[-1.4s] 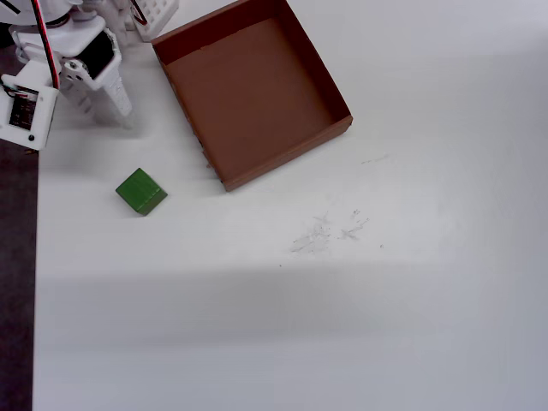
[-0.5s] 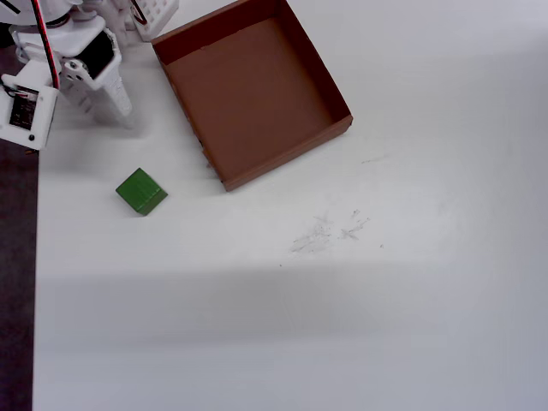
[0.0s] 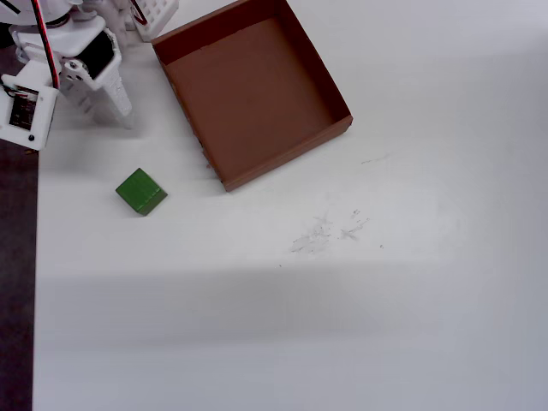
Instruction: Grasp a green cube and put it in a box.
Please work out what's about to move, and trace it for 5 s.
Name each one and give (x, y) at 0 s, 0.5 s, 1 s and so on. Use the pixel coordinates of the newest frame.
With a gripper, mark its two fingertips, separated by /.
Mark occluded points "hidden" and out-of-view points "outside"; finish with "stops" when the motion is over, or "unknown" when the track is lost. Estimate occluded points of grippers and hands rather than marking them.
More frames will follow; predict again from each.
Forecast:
green cube: (141, 192) (141, 192) (141, 192) (141, 192) (141, 192) (141, 192) (141, 193) (139, 195) (136, 190) (150, 160) (203, 110)
white robot gripper: (131, 125)/(125, 126) (135, 135)/(129, 137) (138, 144)/(132, 147) (144, 152)/(133, 161) (157, 154)/(121, 184) (162, 166)/(113, 204) (158, 179)/(114, 212) (154, 185)/(121, 212) (151, 180)/(125, 203) (164, 147)/(139, 174) (214, 94)/(193, 127)

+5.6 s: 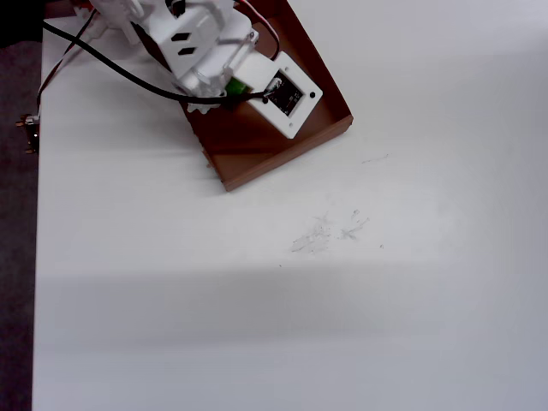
green cube: (240, 89) (228, 89) (223, 92) stops
white robot gripper: (248, 74)/(233, 105) (236, 74)/(221, 104) (239, 77)/(214, 116) (236, 82)/(208, 120) (201, 93)/(180, 116) (147, 109)/(140, 112) (135, 122)/(129, 124) (123, 127)/(117, 127) stops

